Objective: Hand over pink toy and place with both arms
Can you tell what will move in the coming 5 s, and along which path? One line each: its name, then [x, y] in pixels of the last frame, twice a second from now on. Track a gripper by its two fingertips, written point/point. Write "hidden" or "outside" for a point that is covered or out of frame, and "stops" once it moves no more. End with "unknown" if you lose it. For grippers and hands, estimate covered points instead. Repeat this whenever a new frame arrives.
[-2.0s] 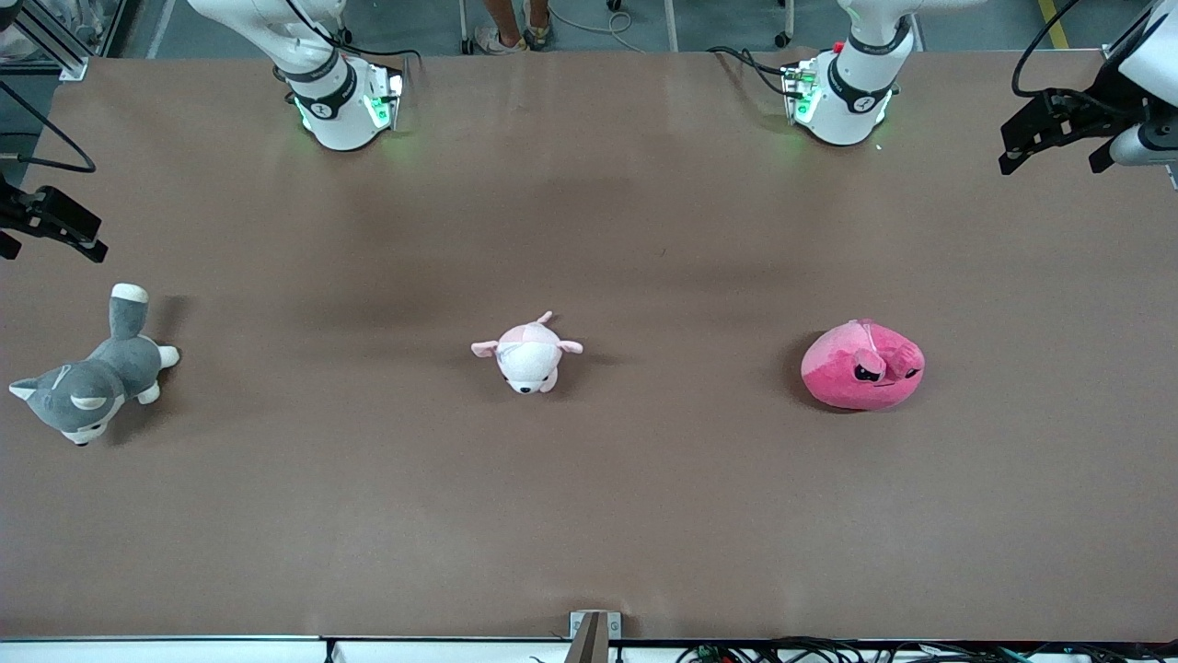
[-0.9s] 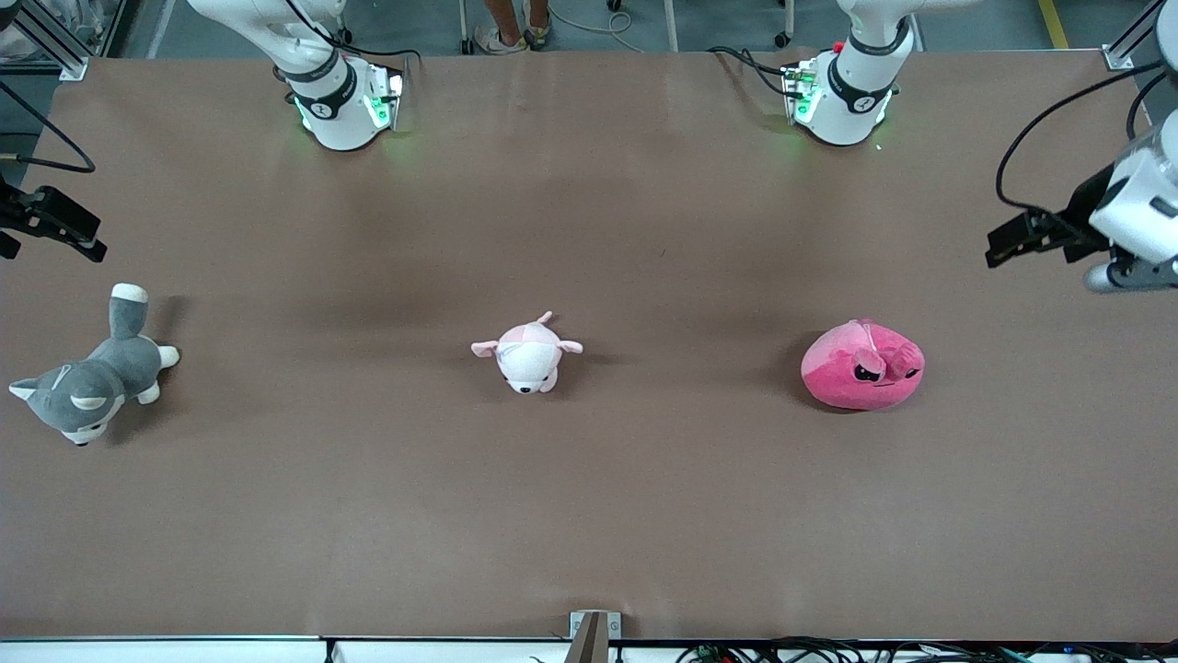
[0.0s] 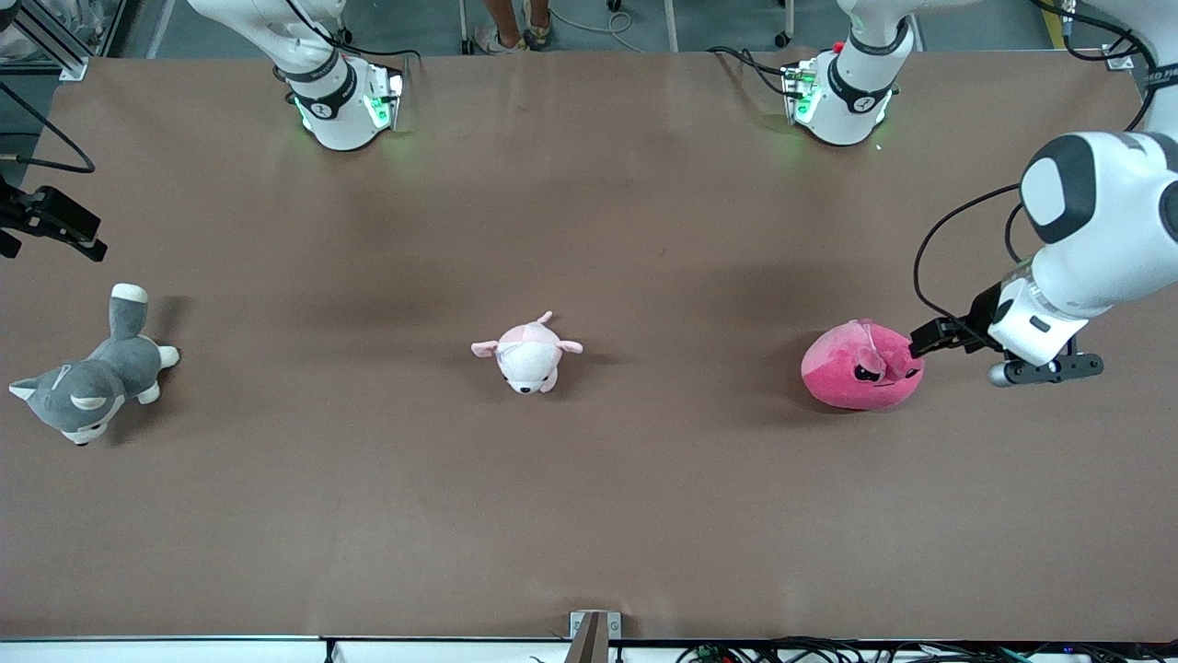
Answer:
round bright pink plush toy: [861, 365] [861, 365] [861, 365] [840, 366] [819, 367] [769, 359] [629, 321] [551, 288] [504, 261] [471, 249] [467, 248]
robot's left gripper: [916, 352]/[967, 347] [897, 363]/[941, 358] [898, 366]/[926, 363] [906, 370]/[914, 369] [891, 362]/[899, 361] [789, 339]/[796, 338] [645, 290]/[651, 288] [557, 246]/[563, 244] [506, 228]/[512, 225] [475, 208]/[480, 205] [472, 210]/[477, 208]
robot's right gripper: [21, 252]/[101, 256] [13, 255]/[95, 258] [14, 255]/[97, 258] [62, 266]/[137, 263] [76, 272]/[150, 269] [117, 273]/[178, 268] [221, 257]/[259, 244] [291, 237]/[321, 218] [346, 240]/[375, 219] [392, 249]/[422, 227] [400, 251]/[431, 230]

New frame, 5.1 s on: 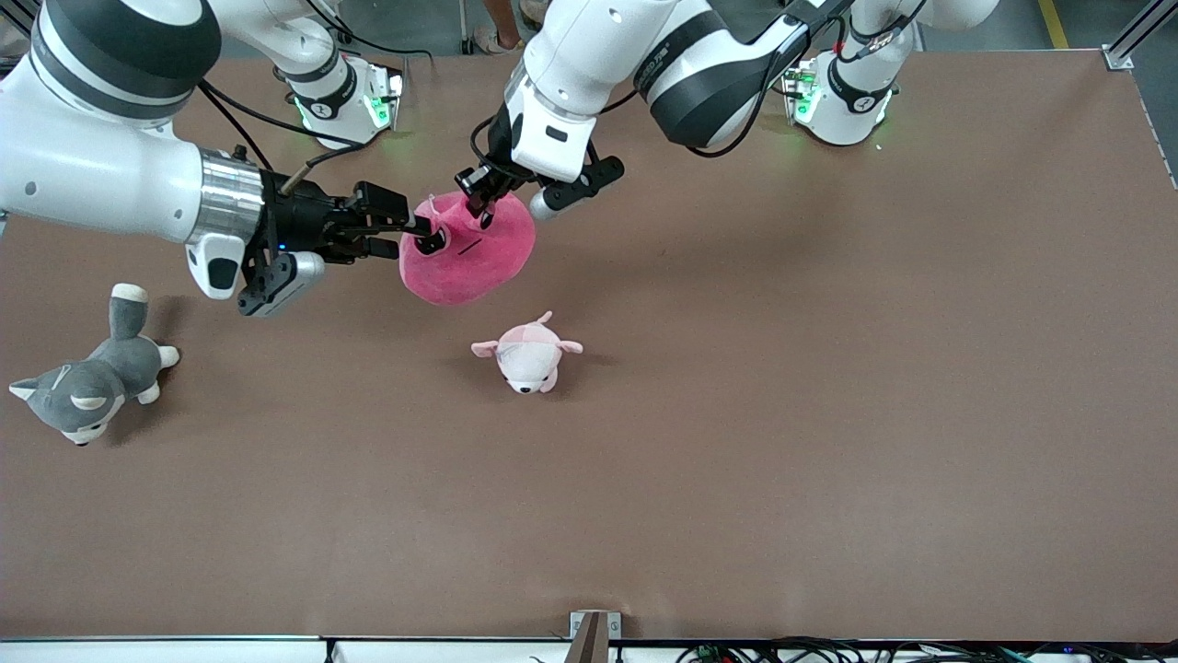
round bright pink plush toy: [468, 249] [469, 249] [464, 252] [459, 257] [453, 261] [408, 288] [316, 324] [284, 367] [285, 369] [298, 364] [304, 364]
robot's left gripper: [472, 211]/[478, 209] [471, 214]/[477, 211] [469, 215]/[474, 213] [468, 221]/[474, 218] [465, 221]/[473, 217] [464, 237]/[509, 214] [596, 301]/[650, 272] [755, 329]/[815, 304] [888, 296]/[956, 274] [974, 250]/[1052, 238] [987, 212]/[1067, 207]
robot's right gripper: [401, 250]/[432, 229] [407, 244]/[438, 223] [410, 242]/[443, 220] [424, 236]/[434, 229] [421, 236]/[426, 233] [403, 240]/[408, 238] [284, 285]/[288, 284] [236, 342]/[239, 341] [243, 355]/[246, 354] [254, 350]/[256, 349] [265, 351]/[267, 350]

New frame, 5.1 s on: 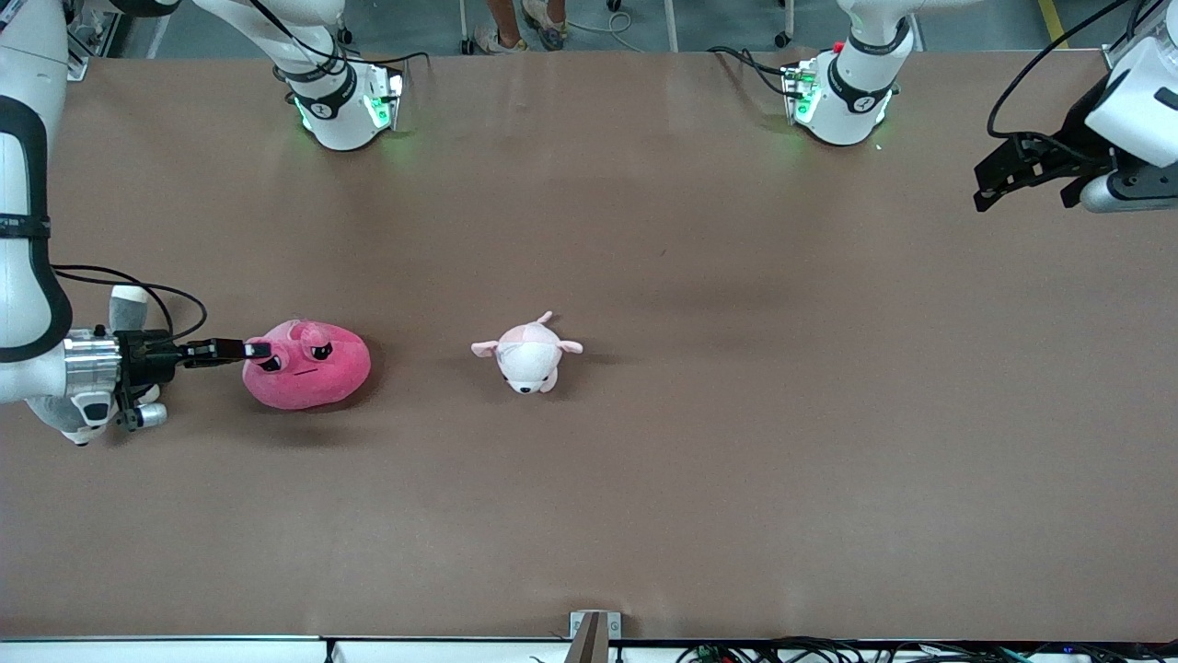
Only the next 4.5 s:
robot's right gripper: [268, 351]/[269, 350] [275, 353]/[280, 352] [247, 366]/[267, 357] [175, 377]/[207, 363] [104, 353]/[153, 349] [66, 338]/[127, 340] outside/[72, 324] outside/[51, 306] outside/[72, 289] [4, 262]/[83, 267]

